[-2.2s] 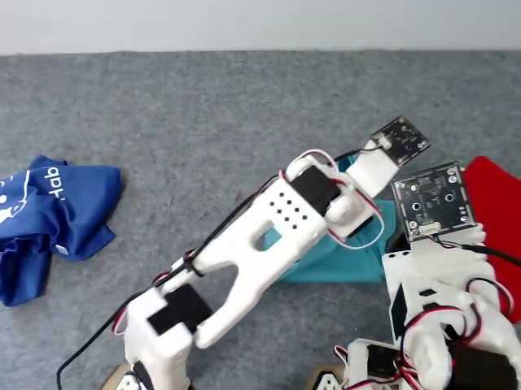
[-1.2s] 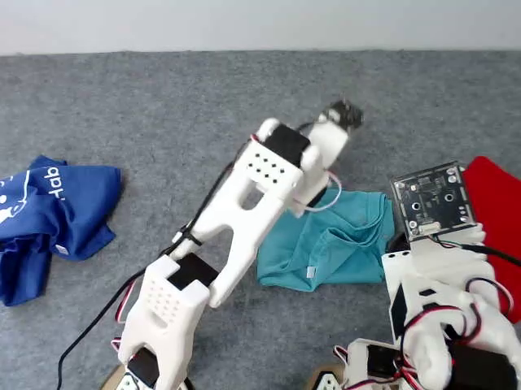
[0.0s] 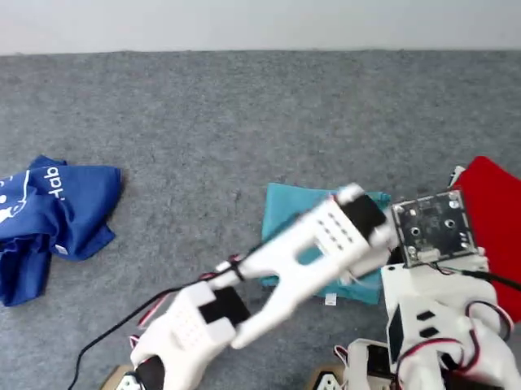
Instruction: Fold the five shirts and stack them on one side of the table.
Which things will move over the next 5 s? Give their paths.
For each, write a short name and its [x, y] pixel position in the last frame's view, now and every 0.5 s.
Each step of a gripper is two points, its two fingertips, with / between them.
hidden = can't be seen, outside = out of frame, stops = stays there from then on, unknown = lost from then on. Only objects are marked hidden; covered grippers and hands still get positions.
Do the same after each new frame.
teal shirt: [324, 242] [324, 242] [324, 242] [324, 242] [324, 242] [324, 241] [324, 226] [316, 218] [308, 213] stops
left gripper: [348, 265]/[357, 275] [319, 227]/[329, 237] [231, 226]/[245, 233] [144, 225]/[161, 230] [85, 227]/[105, 231] [71, 236]/[91, 239] [68, 237]/[88, 241] [68, 237]/[88, 241] [68, 237]/[88, 241] [68, 239]/[88, 242] [67, 244]/[86, 247]
right gripper: [399, 245]/[420, 242] [399, 245]/[420, 242] [386, 239]/[409, 236] [374, 232]/[398, 230] [363, 229]/[386, 228] [356, 233]/[375, 233] [361, 208]/[373, 204] [345, 184]/[355, 179] [323, 167]/[336, 162] [304, 175]/[333, 176] [303, 193]/[338, 203]

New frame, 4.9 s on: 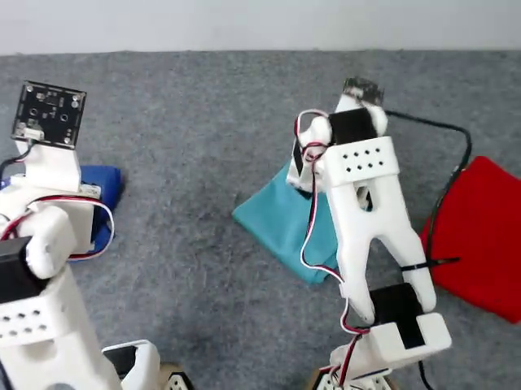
teal shirt: [308, 213] [308, 213] [308, 213] [308, 213] [321, 209] [347, 192] [422, 172] [482, 208] [506, 217] [505, 221] [504, 221]
right gripper: [303, 193]/[339, 203] [305, 192]/[338, 205] [305, 192]/[336, 208] [301, 198]/[330, 216] [330, 200]/[343, 207] [358, 172]/[370, 175] [423, 166]/[438, 171] [492, 200]/[505, 206] outside [481, 221]/[504, 225] [439, 231]/[463, 230]

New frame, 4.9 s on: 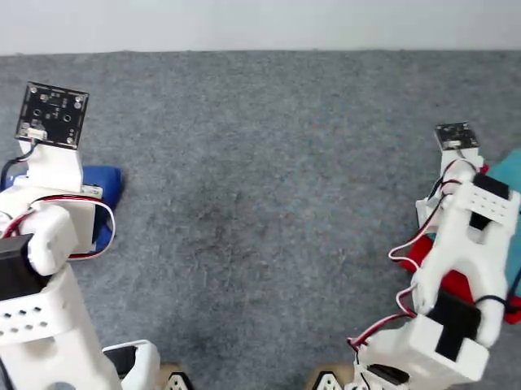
left gripper: [68, 244]/[88, 247] [68, 244]/[88, 247] [68, 244]/[88, 247] [68, 244]/[88, 247] [68, 244]/[88, 247] [72, 246]/[99, 249] [76, 245]/[110, 249] [77, 240]/[116, 246] [78, 238]/[118, 244] [86, 233]/[103, 237] [85, 173]/[97, 176]
right gripper: [433, 234]/[457, 232] [461, 221]/[483, 220] [473, 212]/[494, 211] [467, 216]/[487, 215] [471, 218]/[492, 217] [467, 235]/[489, 235] [456, 252]/[479, 252] [449, 260]/[472, 260] [444, 266]/[466, 266] [443, 266]/[466, 266] [440, 269]/[463, 269]

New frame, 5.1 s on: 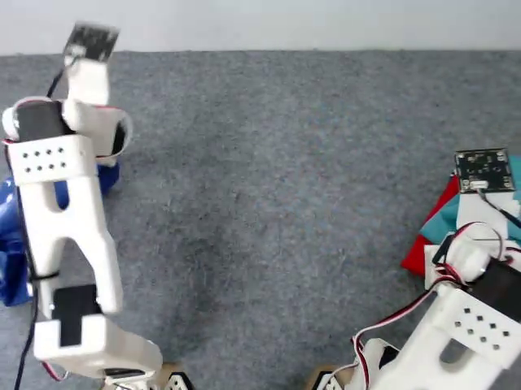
blue shirt with white print: [44, 213] [132, 214] [192, 197] [192, 207] [192, 218] [192, 226] [192, 226] [192, 226] [178, 212] [160, 159] [230, 140]
left gripper: [85, 158]/[96, 161] [192, 99]/[205, 104] [265, 55]/[280, 57] [189, 113]/[211, 117] [112, 171]/[143, 176] [50, 221]/[87, 227] [50, 234]/[84, 243] [66, 242]/[80, 247] [45, 196]/[55, 198] [59, 39]/[73, 42] [221, 2]/[228, 16]
right gripper: [440, 270]/[462, 270] [440, 270]/[462, 270] [440, 270]/[462, 270] [438, 270]/[461, 270] [437, 271]/[460, 271] [434, 271]/[457, 271] [422, 269]/[445, 267] [420, 268]/[443, 266] stops

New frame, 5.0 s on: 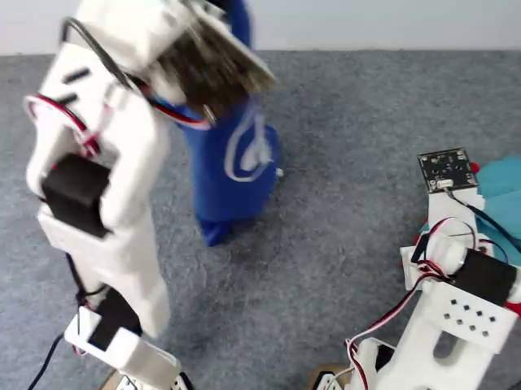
blue shirt with white print: [230, 140] [298, 197] [275, 221] [256, 243] [245, 253] [238, 254] [231, 255] [224, 258] [205, 270] stops
left gripper: [221, 2]/[228, 16] [277, 39]/[272, 68] [212, 83]/[213, 107] [164, 188]/[172, 203] [130, 248]/[142, 256] [98, 250]/[109, 255] [72, 248]/[84, 253] [63, 245]/[74, 249] [34, 249]/[46, 252] stops
right gripper: [418, 271]/[441, 270] [417, 276]/[440, 275] [376, 232]/[399, 229] [333, 202]/[355, 197] [315, 223]/[335, 213] [313, 258]/[331, 245] [300, 241]/[320, 229] [266, 238]/[286, 226] [244, 284]/[265, 266] [237, 233]/[257, 219] [220, 218]/[238, 206]

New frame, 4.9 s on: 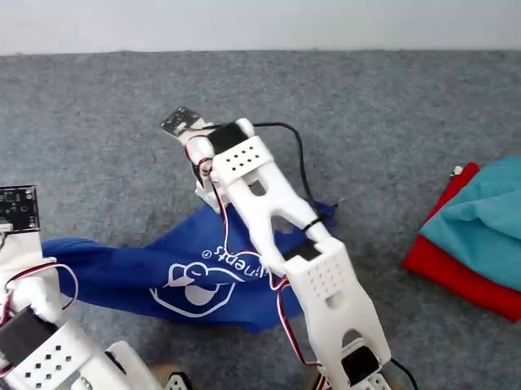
blue shirt with white print: [205, 268] [205, 268] [204, 265] [174, 190] [180, 155] [183, 163] [186, 183] [189, 202] [191, 223] [192, 243] [192, 247]
left gripper: [33, 249]/[44, 252] [34, 253]/[46, 257] [34, 253]/[46, 257] [0, 159]/[8, 163] [0, 139]/[5, 142] [19, 144]/[26, 152] [43, 156]/[53, 170] [59, 174]/[72, 191] [43, 213]/[59, 227] [28, 252]/[47, 264] [24, 252]/[44, 264]
right gripper: [221, 214]/[243, 202] [217, 218]/[228, 210] [215, 202]/[225, 195] [252, 91]/[264, 85] [322, 67]/[334, 59] [326, 74]/[339, 66] [315, 90]/[328, 82] [309, 113]/[322, 105] [322, 169]/[338, 159] [334, 225]/[353, 213] [277, 267]/[294, 250]

